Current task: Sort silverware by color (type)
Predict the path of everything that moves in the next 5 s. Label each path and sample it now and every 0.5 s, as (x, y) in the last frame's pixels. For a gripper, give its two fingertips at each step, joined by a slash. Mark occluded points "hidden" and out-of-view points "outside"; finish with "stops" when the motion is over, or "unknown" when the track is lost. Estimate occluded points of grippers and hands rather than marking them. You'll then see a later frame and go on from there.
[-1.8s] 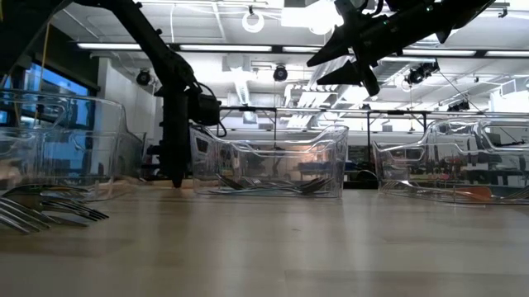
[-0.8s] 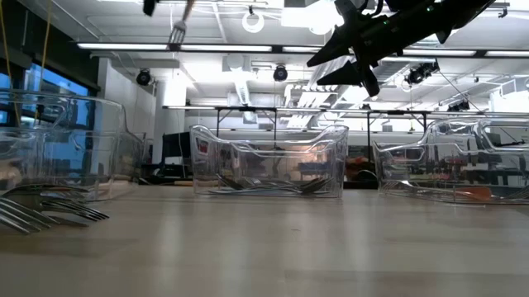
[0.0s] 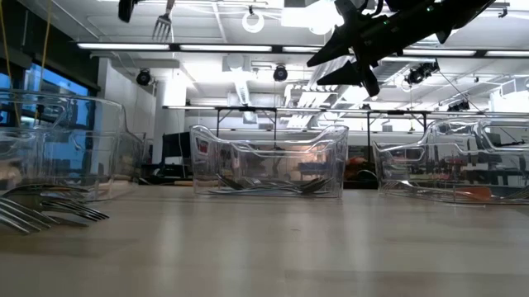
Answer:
fork with wooden handle: (169, 7) (101, 29) (51, 56) (44, 107) (40, 171) (40, 184) stops
robot's left gripper: outside (116, 50)/(118, 48) (94, 71)/(97, 69) (83, 107)/(86, 107) (63, 133)/(77, 131) (109, 82)/(123, 73) outside outside outside outside (259, 0)/outside
robot's right gripper: (308, 67)/(316, 82) (309, 67)/(316, 83) (309, 68)/(317, 84) (309, 69)/(317, 84) (310, 70)/(318, 86) (308, 66)/(316, 82) (301, 17)/(305, 36) outside/(300, 7) outside/(300, 2) outside/(300, 4) outside/(315, 6)

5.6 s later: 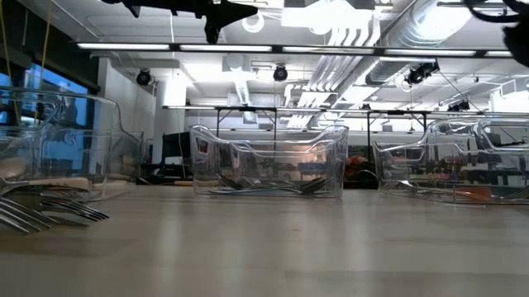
dark metal spoon: hidden hidden hidden hidden hidden (442, 111) (303, 43) (280, 17) (277, 25) (272, 31) (269, 44)
robot's left gripper: (258, 10)/outside (258, 9)/outside (258, 9)/outside (258, 9)/outside (257, 5)/outside outside outside outside outside outside outside
robot's right gripper: outside outside outside outside outside (509, 136)/(509, 136) (301, 40)/(301, 40) (278, 3)/(278, 3) (276, 14)/(276, 14) (268, 26)/(268, 26) (268, 25)/(268, 25)

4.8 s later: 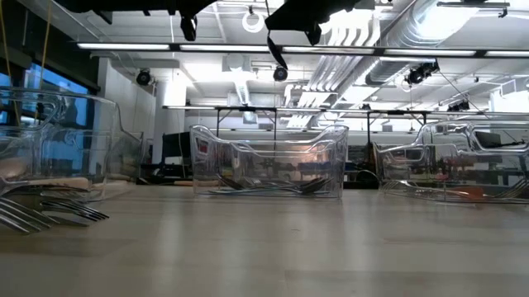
dark metal spoon: (269, 35) (269, 57) (273, 98) (281, 152) (281, 180) (278, 184) stops
robot's right gripper: (268, 25)/(268, 25) (268, 29)/(268, 29) (266, 112)/(266, 112) (278, 165)/(278, 165) (275, 169)/(276, 169) (273, 155)/(276, 159) (304, 97)/(304, 106) (303, 4)/(302, 22) (301, 4)/(301, 11) (301, 7)/(301, 8) (301, 9)/(301, 9)

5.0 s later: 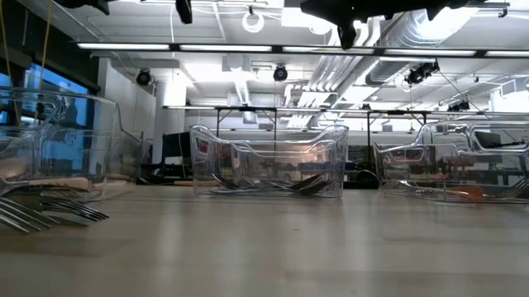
fork with wooden handle: (10, 214) (10, 214) (10, 214) (10, 214) (10, 214) (10, 214) (10, 214) (10, 214) (10, 214) (6, 221) (2, 227)
robot's right gripper: (301, 9)/(301, 9) (302, 12)/(302, 12) (302, 13)/(302, 13) (303, 20)/(303, 20) (306, 30)/(306, 30) (309, 40)/(309, 40) (309, 42)/(309, 42) (309, 44)/(309, 44) (311, 47)/(311, 47) stops

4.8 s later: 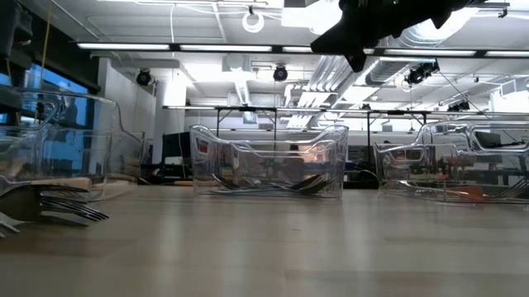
fork with wooden handle: (2, 226) (2, 229) hidden hidden (220, 28) (221, 33) (209, 25) (124, 36) (60, 88) (60, 118) (61, 133)
robot's left gripper: outside outside outside outside (235, 19)/(235, 19) (234, 18)/(234, 17) (231, 10)/(231, 9) (147, 22)/(146, 22) (70, 87)/(69, 86) (61, 131)/(60, 131) (69, 139)/(59, 139)
robot's right gripper: (312, 49)/(312, 49) (312, 49)/(312, 49) (312, 50)/(312, 50) (313, 46)/(313, 46) (310, 33)/(310, 33) (305, 12)/(305, 12) (305, 12)/(305, 12) (305, 16)/(305, 16) (297, 33)/(297, 33) (294, 38)/(294, 38) (294, 38)/(294, 38)

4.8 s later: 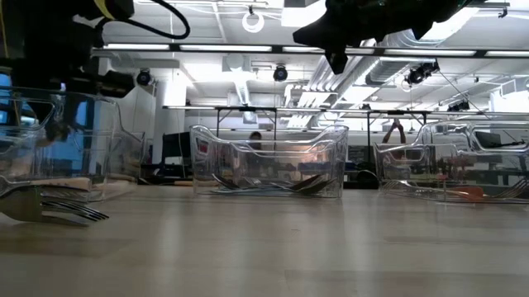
fork with wooden handle: (61, 125) (62, 144) (62, 163) (63, 182) stops
robot's left gripper: (64, 140)/(58, 140) (72, 139)/(58, 139) (81, 140)/(55, 139) (83, 140)/(48, 139) (98, 98)/(65, 93) outside outside outside stops
robot's right gripper: (294, 38)/(294, 38) (294, 38)/(294, 38) (294, 38)/(294, 38) (294, 38)/(294, 38) (294, 38)/(294, 38) (294, 38)/(294, 38) (294, 37)/(294, 37) (294, 33)/(294, 33) (294, 33)/(294, 33) (294, 33)/(294, 33) (328, 6)/(328, 6)

